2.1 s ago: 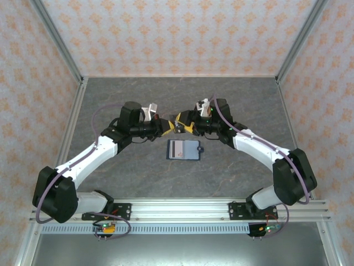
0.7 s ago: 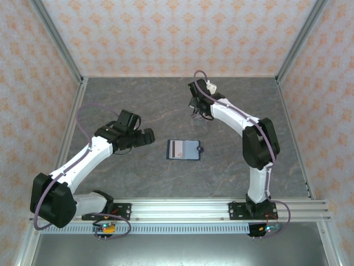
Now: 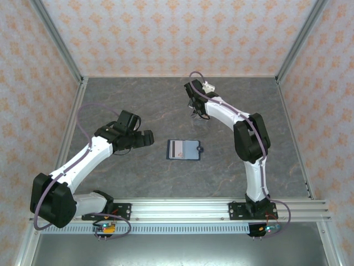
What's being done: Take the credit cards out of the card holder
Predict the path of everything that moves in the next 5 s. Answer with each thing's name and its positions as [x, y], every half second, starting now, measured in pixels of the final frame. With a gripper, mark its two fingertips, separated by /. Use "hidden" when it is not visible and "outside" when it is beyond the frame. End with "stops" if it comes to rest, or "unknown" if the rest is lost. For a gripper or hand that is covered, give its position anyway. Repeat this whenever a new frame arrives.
robot's left gripper: [130, 143]/[149, 139] [130, 143]/[150, 139] [132, 144]/[151, 140] [144, 148]/[162, 143] [159, 149]/[172, 144] [168, 149]/[174, 146] [170, 150]/[174, 148] stops
robot's right gripper: [201, 104]/[201, 104] [198, 103]/[202, 105] [198, 107]/[206, 111] [188, 144]/[194, 146] [182, 147]/[186, 148] [183, 149]/[186, 150] stops

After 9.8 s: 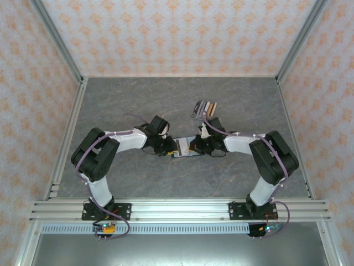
robot's left gripper: [174, 152]/[176, 151] [174, 152]/[176, 151] [174, 152]/[176, 151] [174, 152]/[176, 151] [173, 151]/[175, 150] [173, 151]/[175, 150] [177, 146]/[179, 145] stops

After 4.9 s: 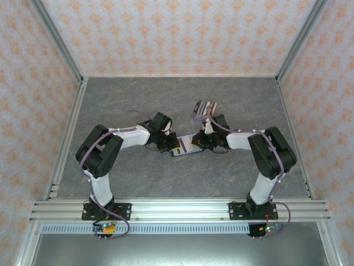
pink card with black stripe: [186, 144] [186, 144] [186, 144] [186, 144] [188, 143] [192, 141] [196, 133] [192, 124] [192, 119] [196, 115] [201, 110]
robot's left gripper: [178, 148]/[178, 147] [178, 147]/[179, 146] [180, 145]/[180, 145] [180, 146]/[180, 145] [180, 146]/[180, 145] [180, 145]/[180, 145] [176, 139]/[183, 136] [181, 129]/[189, 122] [190, 116]/[190, 116] [190, 118]/[190, 117] [166, 135]/[178, 127]
robot's right gripper: [191, 143]/[192, 143] [191, 142]/[192, 142] [191, 143]/[192, 143] [190, 142]/[191, 143] [192, 142]/[193, 142] [196, 140]/[196, 140] [203, 132]/[203, 132] [198, 123]/[198, 123] [198, 118]/[198, 119] [195, 116]/[195, 116] [210, 104]/[210, 104]

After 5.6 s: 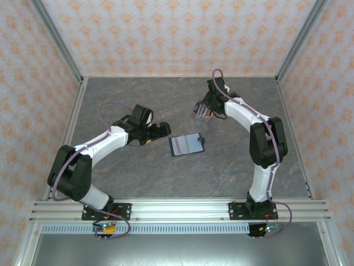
robot's left gripper: [153, 139]/[169, 132] [152, 138]/[169, 132] [151, 140]/[168, 133] [144, 147]/[161, 140] [145, 148]/[161, 139] [151, 149]/[166, 139] [167, 145]/[177, 139] [169, 145]/[178, 140] [171, 144]/[178, 140] [172, 144]/[179, 139] [176, 143]/[182, 139]
robot's right gripper: [210, 103]/[210, 103] [208, 103]/[210, 104] [208, 102]/[215, 106] [188, 136]/[198, 137] [184, 147]/[193, 146] [187, 146]/[192, 146] [189, 145]/[191, 145] [186, 143]/[193, 143] [187, 146]/[191, 146] stops

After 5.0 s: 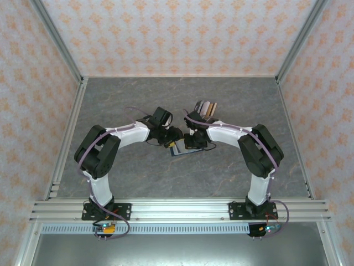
robot's left gripper: [176, 143]/[182, 139] [186, 138]/[191, 134] [192, 138]/[199, 133] [182, 135]/[186, 131] [173, 144]/[176, 141] [170, 147]/[173, 144] stops
robot's right gripper: [188, 147]/[191, 146] [190, 141]/[197, 141] [196, 135]/[202, 135] [191, 139]/[194, 140] [188, 146]/[192, 146] [185, 151]/[189, 151] [185, 148]/[188, 149] [183, 146]/[186, 146] stops

